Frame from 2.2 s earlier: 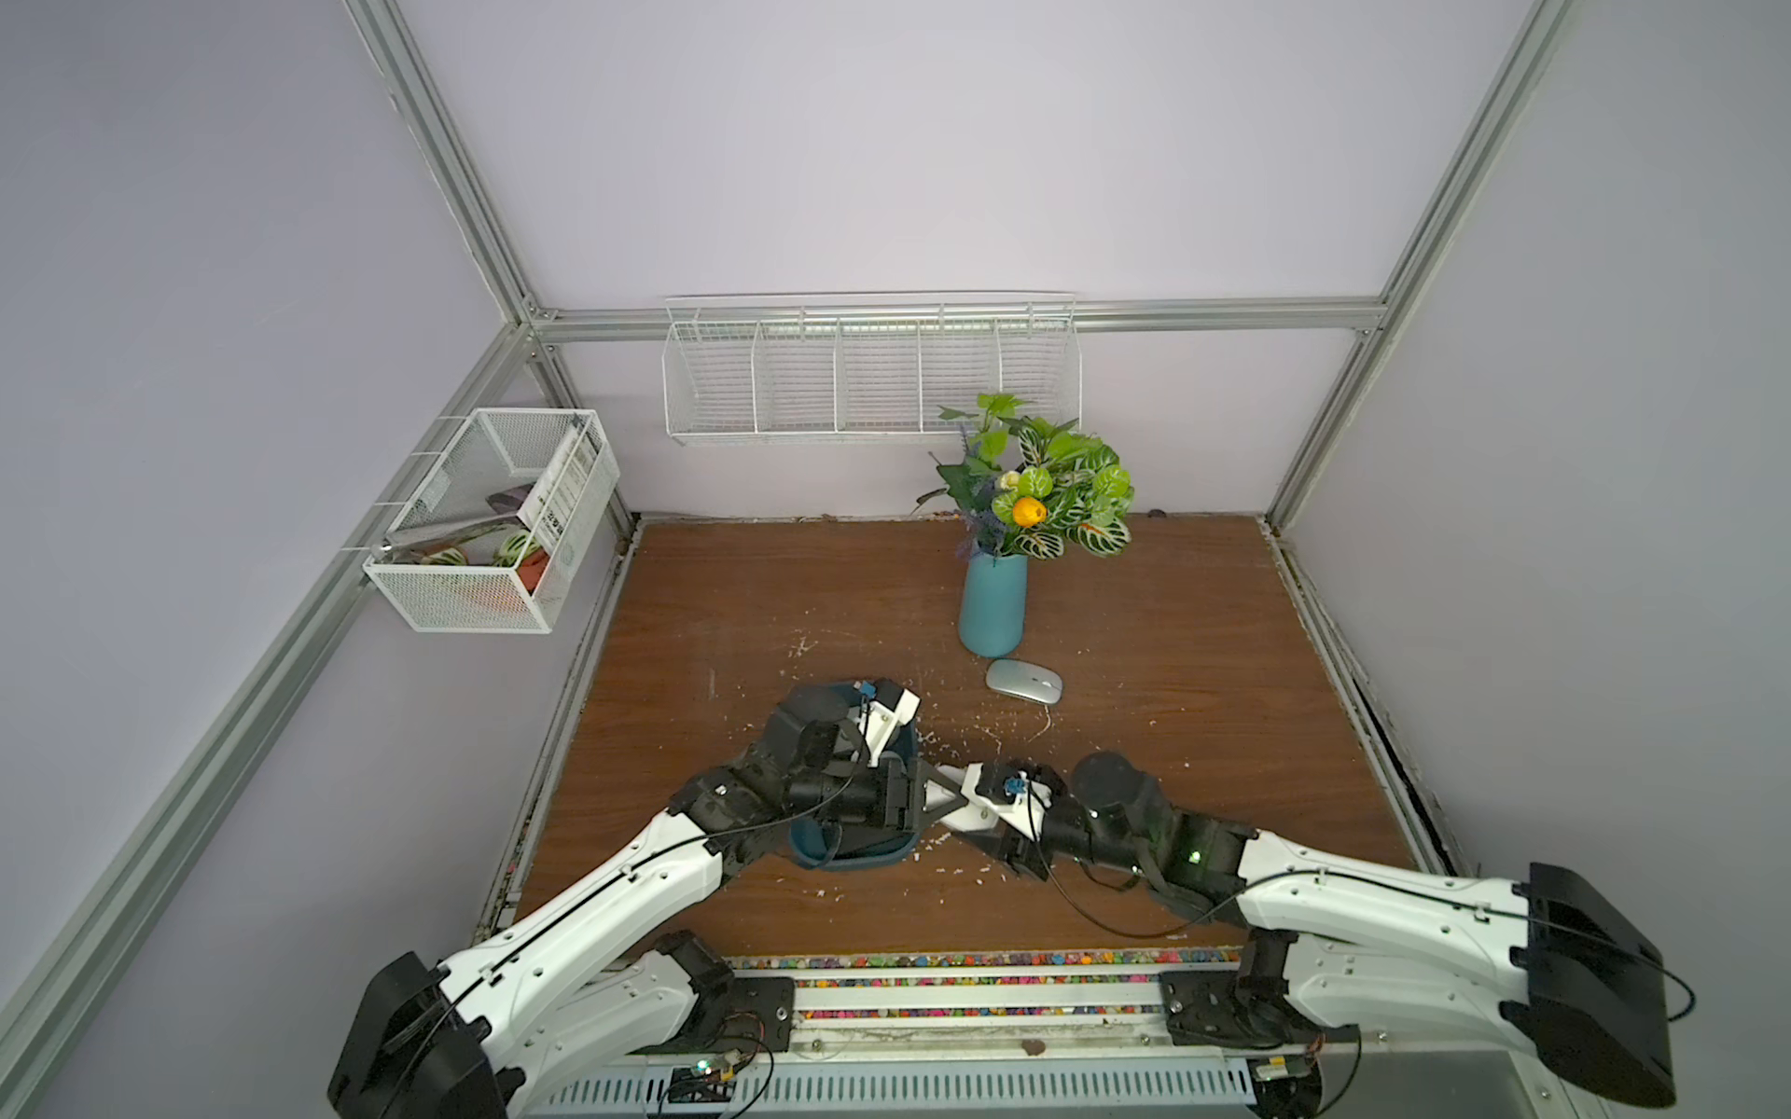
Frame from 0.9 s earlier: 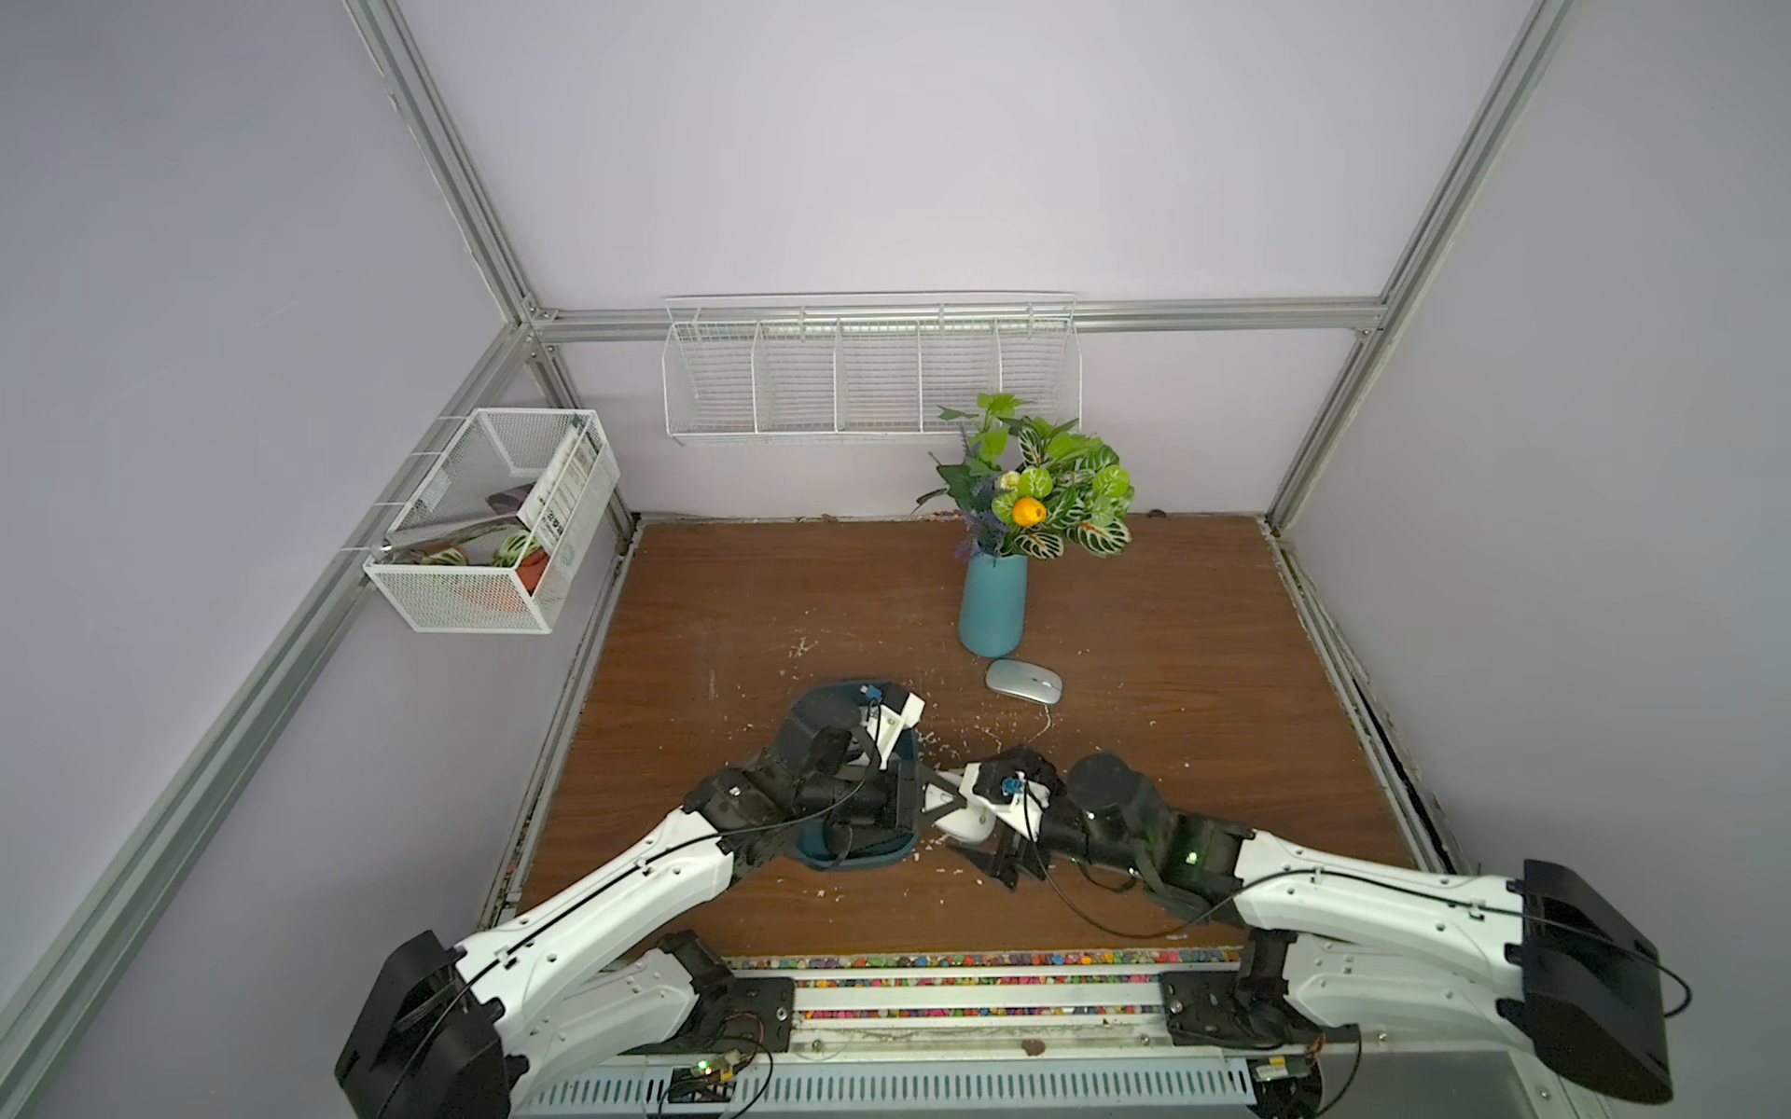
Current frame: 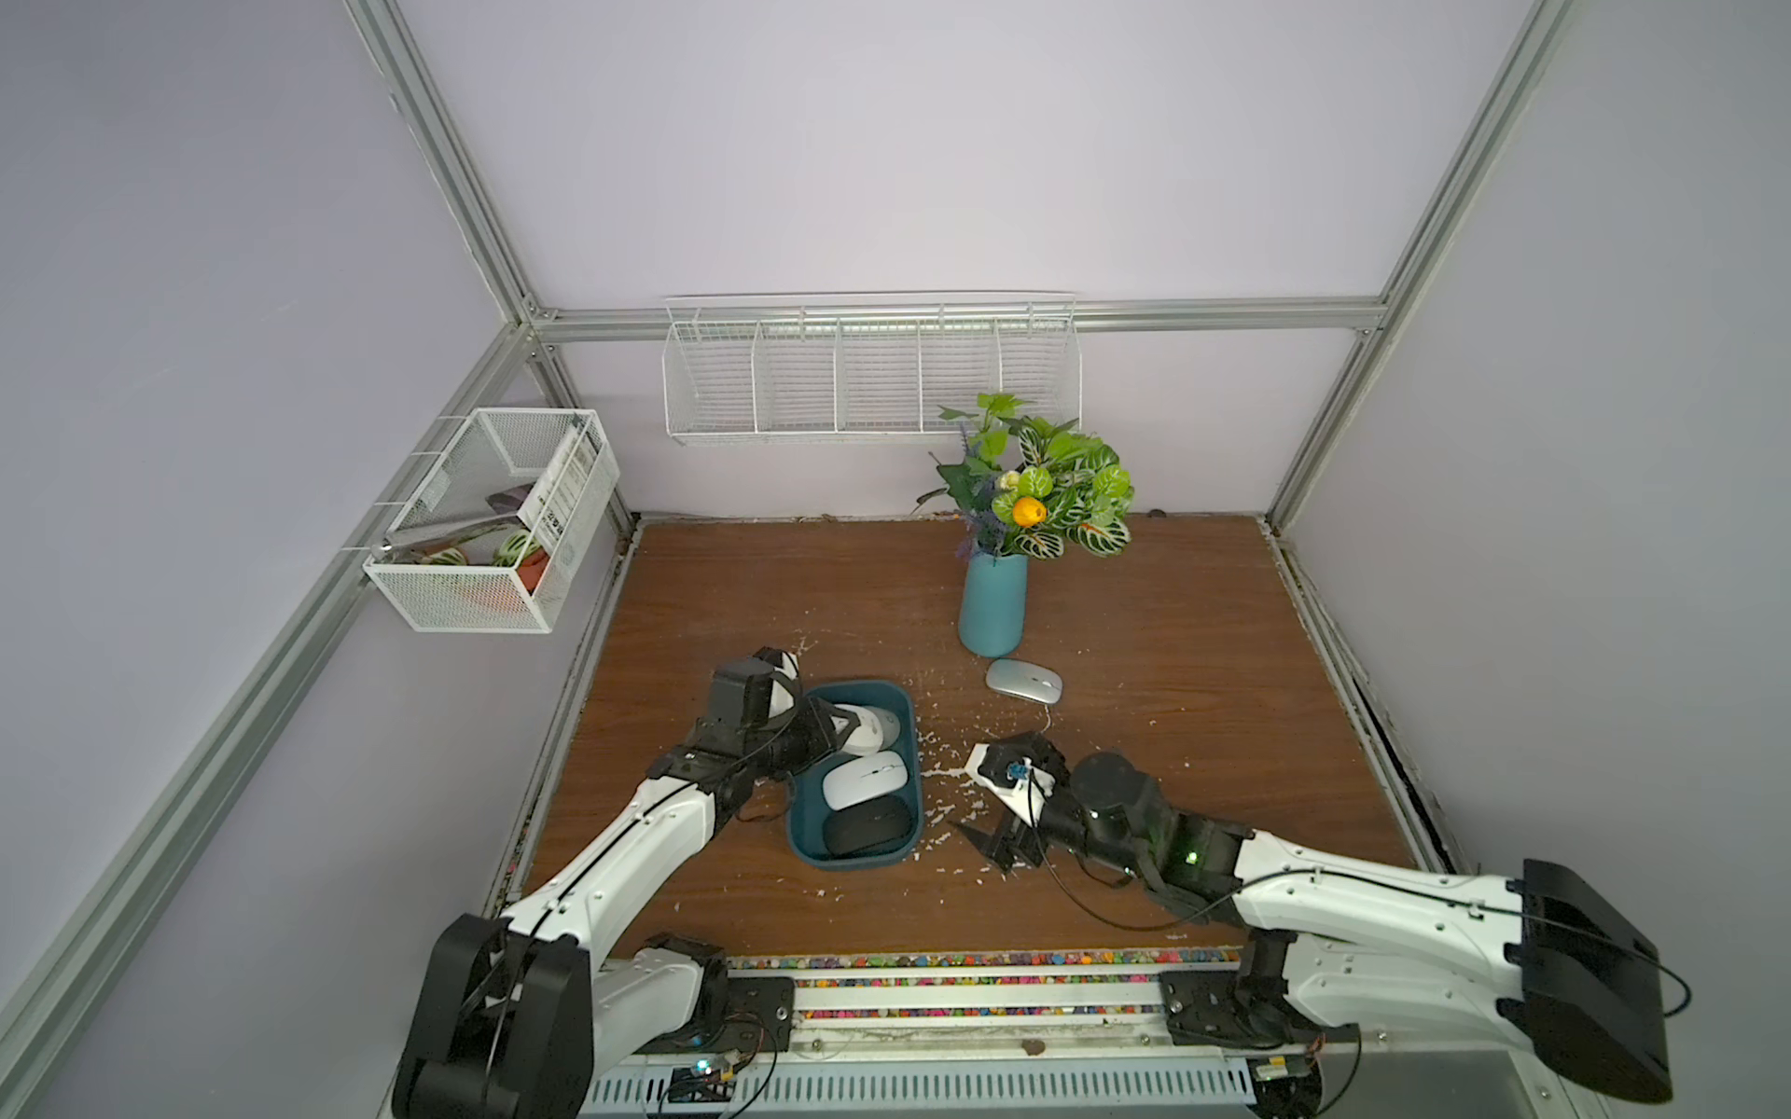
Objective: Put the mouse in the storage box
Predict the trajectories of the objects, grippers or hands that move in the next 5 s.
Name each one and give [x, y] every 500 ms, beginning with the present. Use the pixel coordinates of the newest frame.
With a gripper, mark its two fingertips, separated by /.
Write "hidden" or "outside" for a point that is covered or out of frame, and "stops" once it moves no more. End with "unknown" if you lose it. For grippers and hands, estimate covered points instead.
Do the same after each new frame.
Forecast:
silver computer mouse: [1024, 680] [1024, 680] [1024, 680] [1024, 680] [1024, 680] [1024, 680] [1024, 680] [1021, 683] [1002, 708] stops
robot's left gripper: [843, 729]/[855, 721] [861, 718]/[872, 710] [848, 727]/[877, 706] [792, 685]/[836, 663] [777, 716]/[823, 700] [782, 724]/[828, 709] stops
robot's right gripper: [946, 815]/[985, 743] [947, 813]/[987, 742] [948, 810]/[988, 741] [963, 771]/[1014, 717] [1034, 699]/[1095, 683] [1050, 685]/[1098, 690] [1031, 647]/[1069, 659] [1006, 655]/[1043, 667] [971, 710]/[1020, 712] [970, 705]/[1022, 710] [984, 701]/[1023, 709]

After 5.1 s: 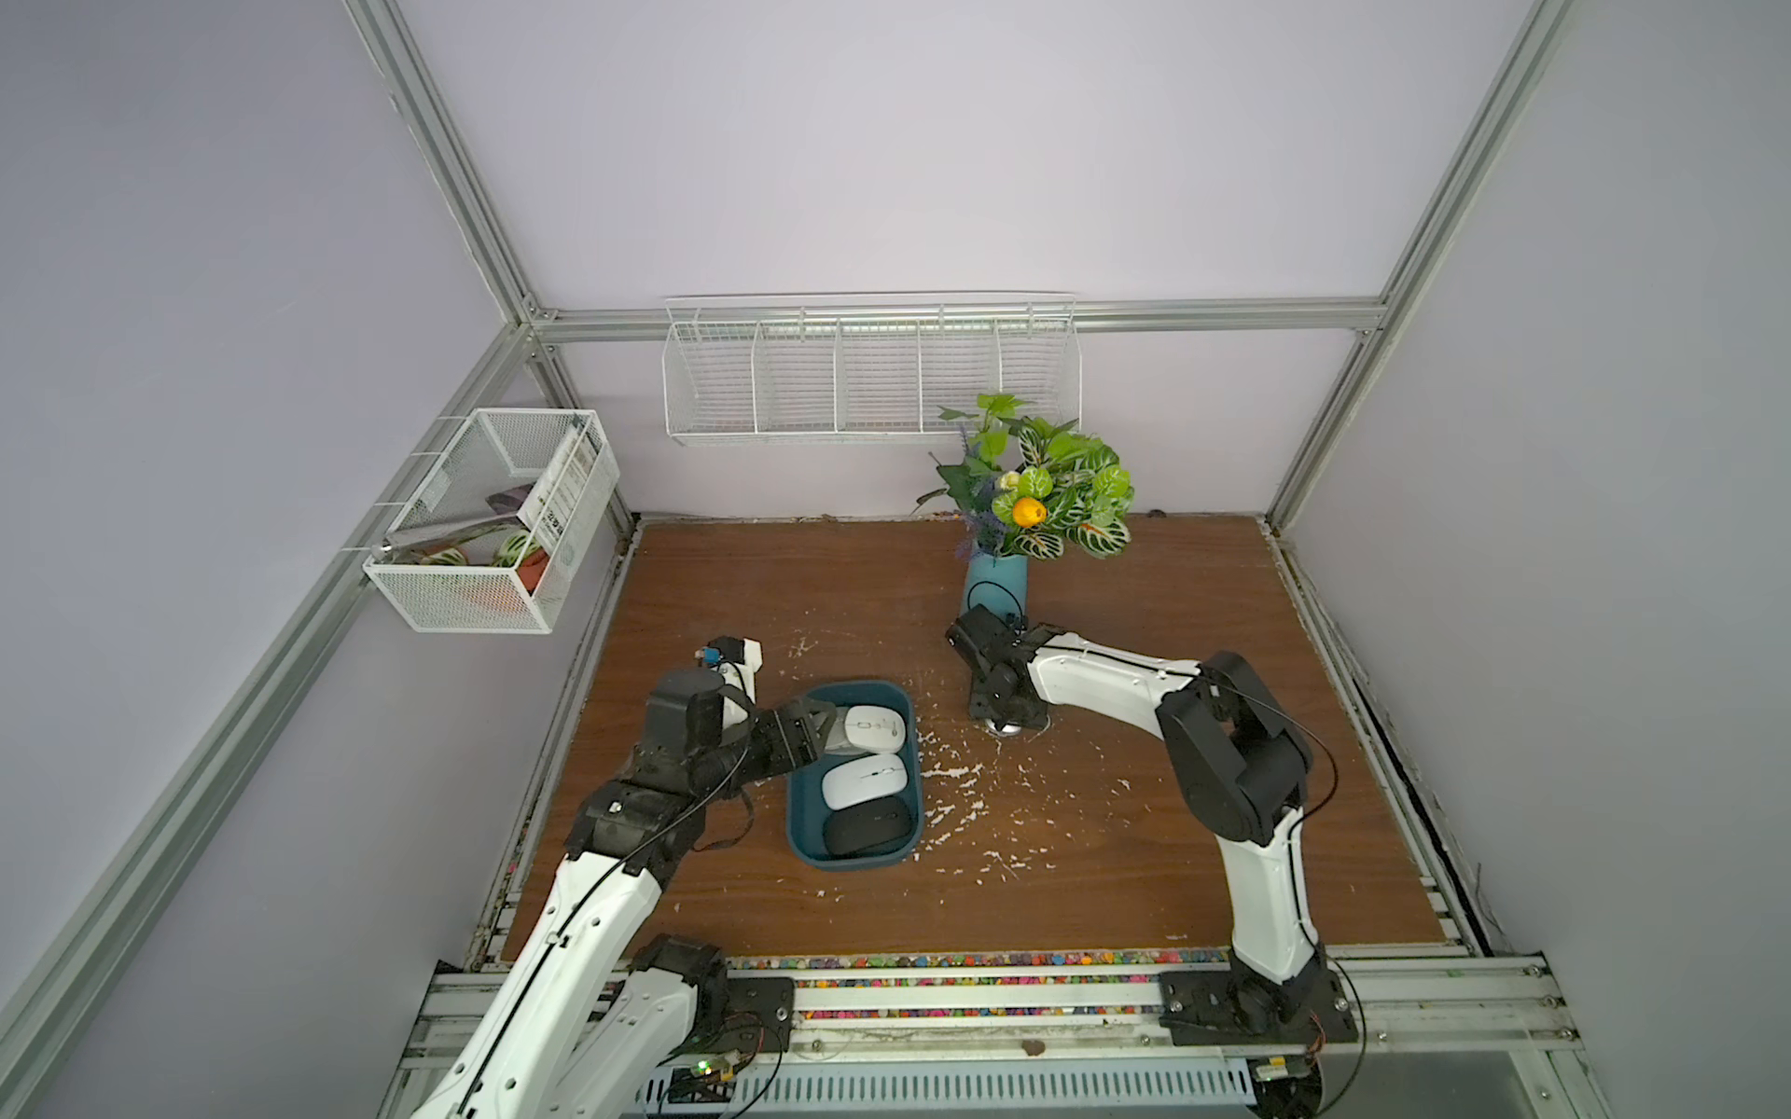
silver computer mouse: [999, 713] [1005, 741] [960, 768] [929, 793] [921, 800] [915, 796] [870, 774] [868, 792] stops
robot's left gripper: [789, 724]/[834, 710] [804, 726]/[846, 715] [857, 744]/[884, 736] [896, 770]/[921, 763] [914, 789]/[929, 785] [913, 787]/[924, 783] [856, 763]/[871, 757] [859, 783]/[874, 777] [849, 790]/[881, 776] [799, 777]/[850, 756] [709, 686]/[774, 662]
robot's right gripper: [985, 701]/[1022, 708] [990, 733]/[1030, 728] [955, 802]/[983, 767] [920, 825]/[942, 782] [917, 824]/[939, 780] [911, 823]/[949, 758] [983, 775]/[1039, 730] [990, 765]/[1047, 726] [988, 765]/[1045, 726] [993, 758]/[1051, 723] [1146, 662]/[1224, 674]

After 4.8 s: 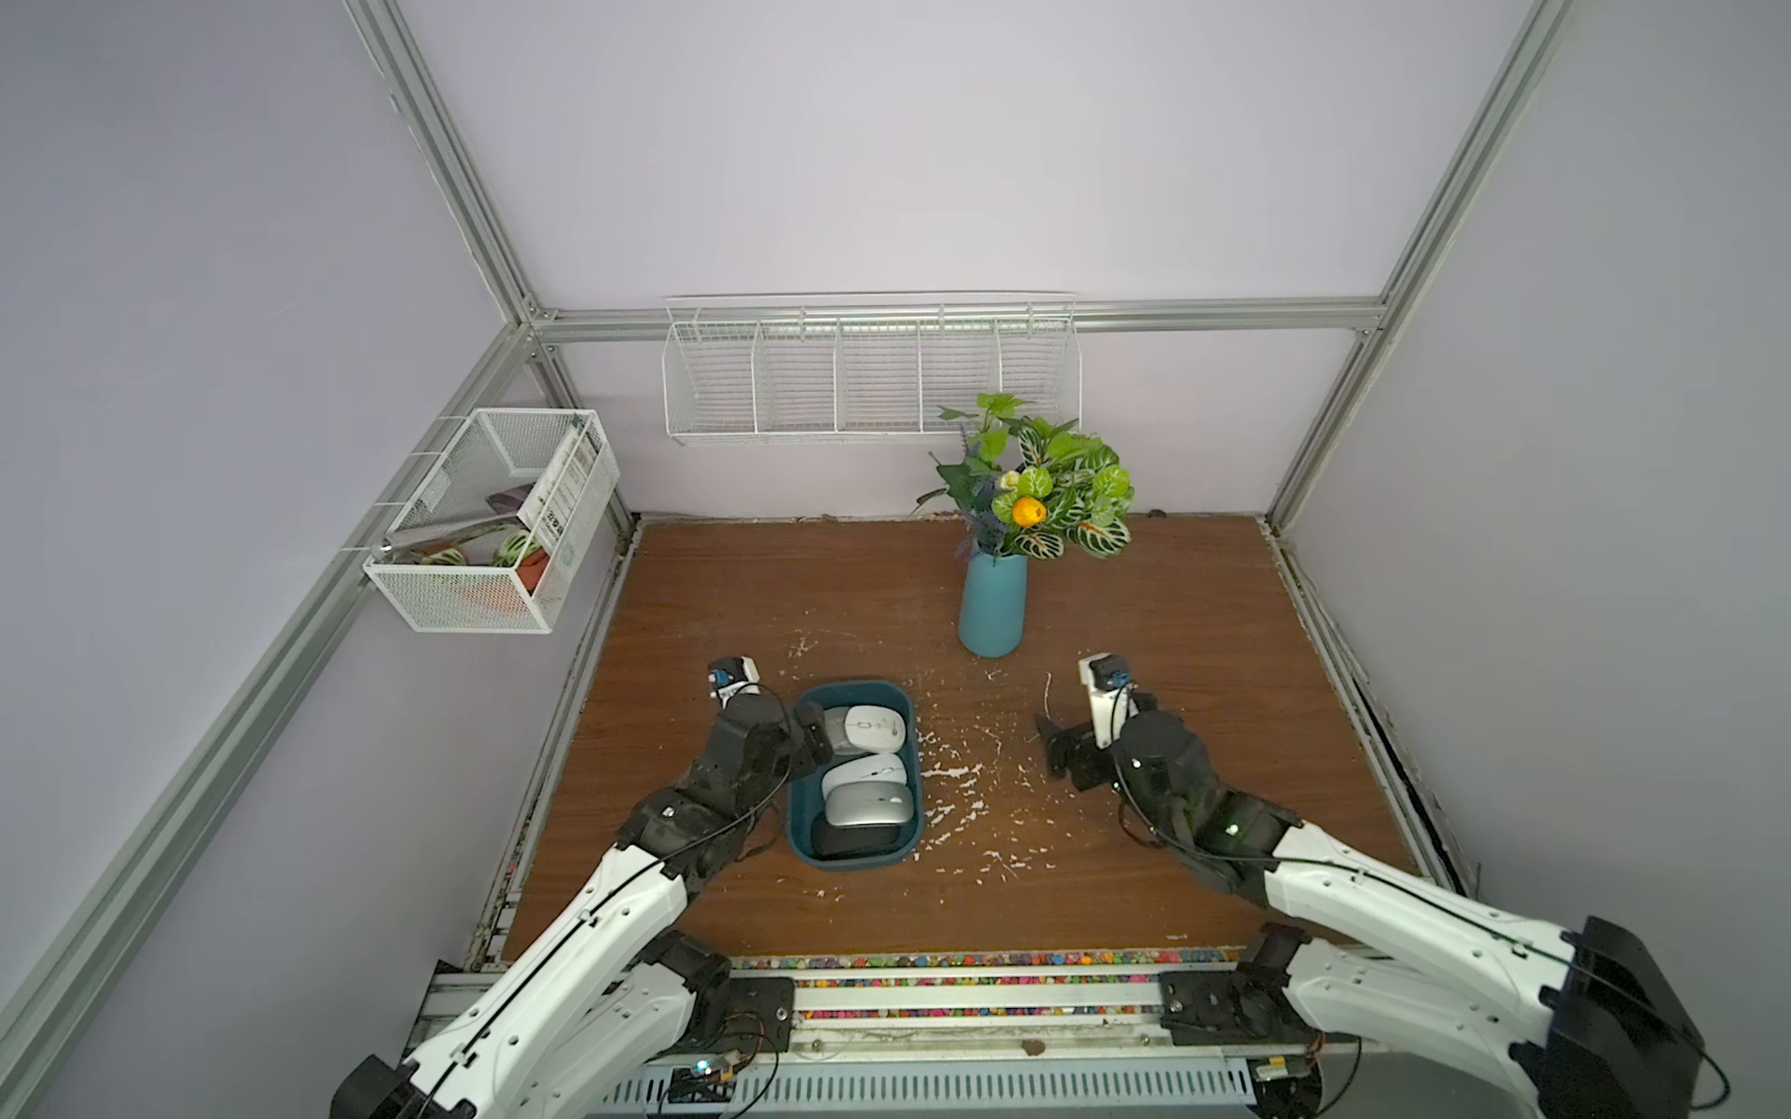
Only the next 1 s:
robot's left gripper: [760, 733]/[819, 711] [683, 705]/[751, 686] [666, 689]/[728, 676]
robot's right gripper: [1040, 712]/[1107, 693] [1195, 677]/[1272, 699] [1189, 678]/[1260, 696]

